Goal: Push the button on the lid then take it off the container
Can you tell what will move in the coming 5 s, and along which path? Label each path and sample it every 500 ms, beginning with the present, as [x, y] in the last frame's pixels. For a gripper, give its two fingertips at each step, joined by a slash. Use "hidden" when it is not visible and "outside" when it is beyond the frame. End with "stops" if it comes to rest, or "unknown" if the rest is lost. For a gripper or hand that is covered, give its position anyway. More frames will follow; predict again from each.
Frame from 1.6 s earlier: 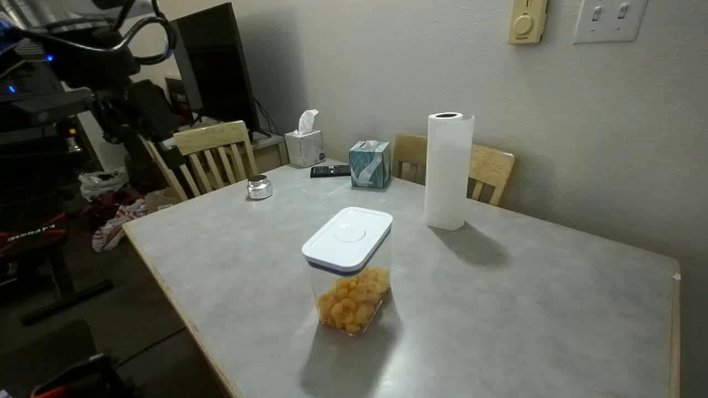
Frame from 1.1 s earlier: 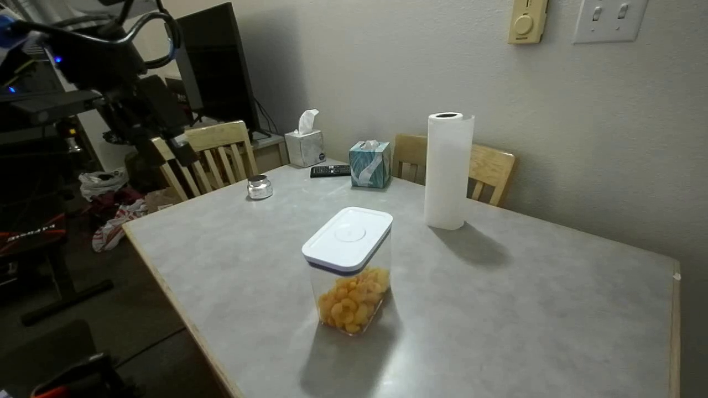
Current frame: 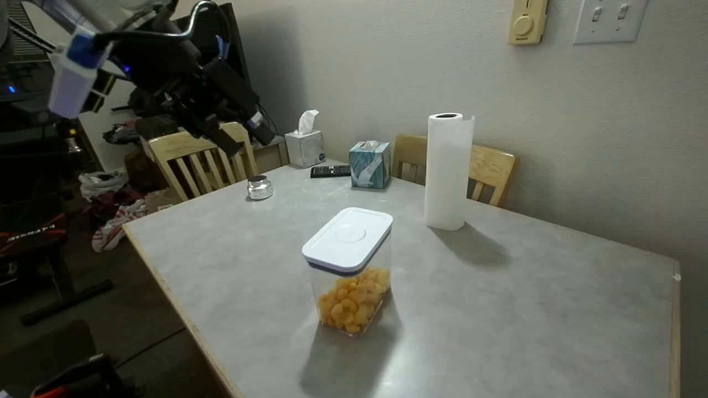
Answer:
gripper: [269, 137]/[236, 149] [306, 186]/[260, 186] [304, 181]/[258, 182] [293, 192]/[243, 188] [296, 185]/[237, 172] [335, 216]/[281, 202] [345, 218]/[292, 204] [359, 222]/[314, 213] [360, 248]/[339, 243] [361, 234]/[360, 234] [357, 217]/[357, 217]

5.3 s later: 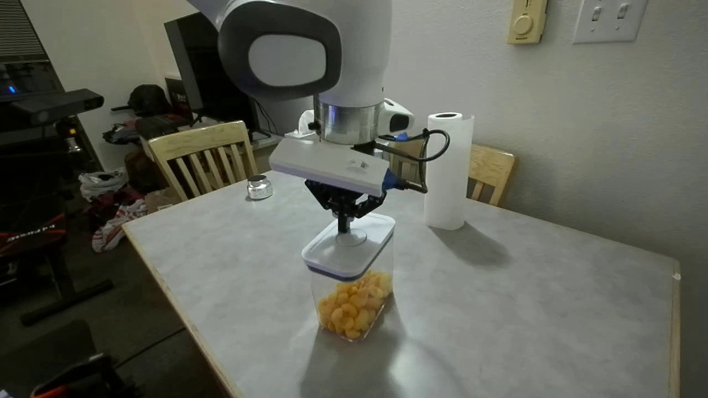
white push-button lid: [348, 245] [347, 245] [341, 241] [338, 240] [344, 249] [349, 251] [353, 252] [355, 252] [354, 252] [355, 252] [367, 254]
clear container with pasta: [352, 283] [351, 282] [347, 278] [345, 276] [348, 286] [352, 289] [355, 291] [357, 292] [356, 292] [356, 292] [368, 295]
gripper: [344, 230]/[344, 229] [351, 230]/[350, 230] [340, 234]/[339, 233] [326, 230]/[325, 230] [334, 239]/[334, 239] [347, 245]/[347, 245] [360, 242]/[360, 242] [360, 250]/[360, 250] [356, 248]/[356, 248] [362, 252]/[356, 250] [382, 246]/[346, 236]

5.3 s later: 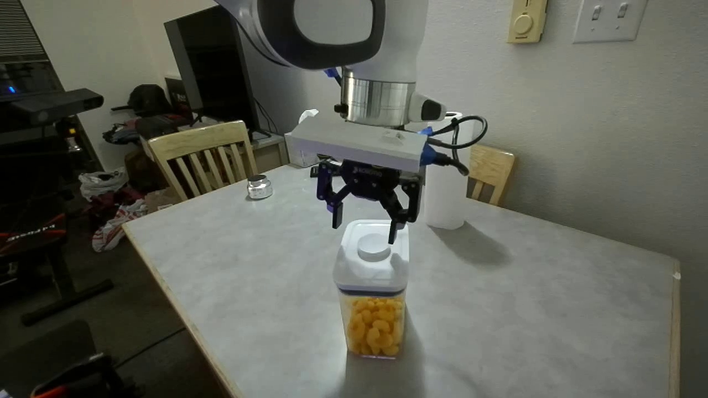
white push-button lid: [373, 255] [373, 255] [373, 255] [373, 255] [376, 255] [373, 256] [366, 259] [361, 261] [356, 262] [351, 263] [338, 263]
clear container with pasta: [374, 296] [374, 296] [374, 296] [374, 296] [376, 296] [374, 297] [368, 300] [364, 301] [359, 302] [354, 303] [342, 301]
gripper: [390, 242]/[340, 229] [393, 241]/[337, 231] [392, 246]/[334, 242] [388, 240]/[333, 238] [394, 245]/[340, 238] [393, 246]/[339, 237] [388, 248]/[350, 242] [377, 252]/[368, 250] [377, 251]/[373, 250] [392, 252]/[358, 242] [389, 255]/[340, 237]

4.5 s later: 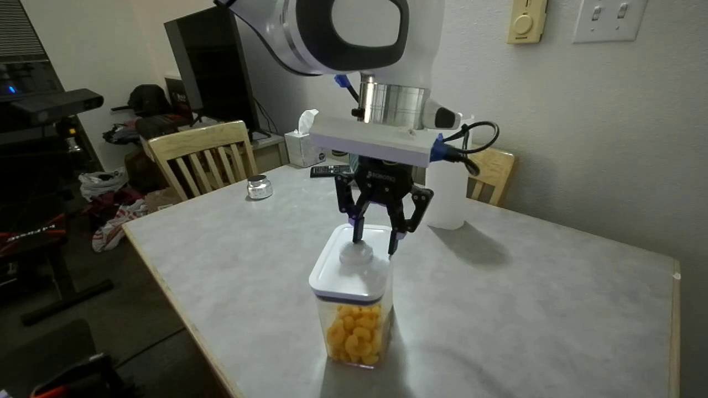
white push-button lid: [352, 263] [339, 263] [326, 262] [316, 262] stops
clear container with pasta: [355, 303] [343, 301] [331, 300] [321, 298] stops
gripper: [391, 252]/[360, 243] [390, 254]/[340, 237] [372, 265]/[326, 244] [345, 258]/[310, 239] [333, 246]/[316, 237] [335, 238]/[300, 220] [325, 231]/[288, 210] [327, 243]/[291, 223] [328, 244]/[293, 225] [318, 250]/[287, 230] [304, 262]/[275, 240]

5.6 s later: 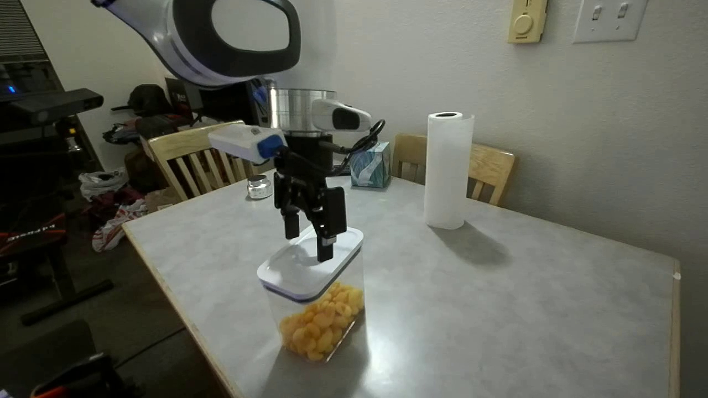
white push-button lid: [311, 262] [312, 264] [312, 262] [308, 237] [303, 212] [306, 199] [326, 210] [345, 225] [358, 258] [348, 260] [346, 261]
gripper: [325, 258]/[293, 239] [323, 257]/[304, 246] [322, 258]/[304, 247] [314, 246]/[298, 235] [304, 198]/[290, 192] [312, 188]/[296, 185] [335, 211]/[319, 207] [355, 211]/[338, 208] [368, 195]/[351, 194] [366, 185]/[348, 184] [362, 193]/[337, 193]

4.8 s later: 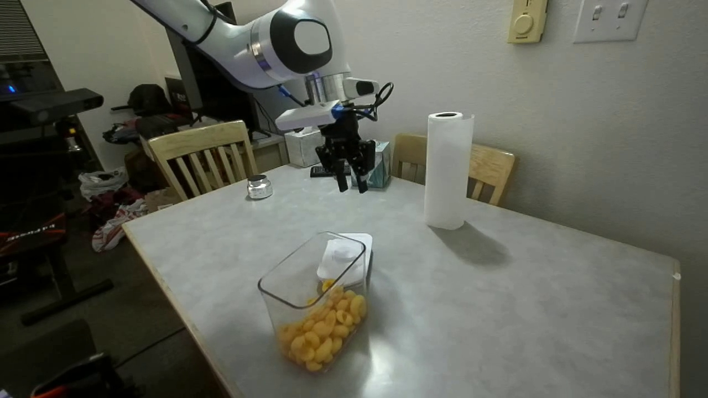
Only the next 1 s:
gripper: [363, 191]/[345, 190] [348, 191]/[315, 189] [317, 177]/[284, 174]

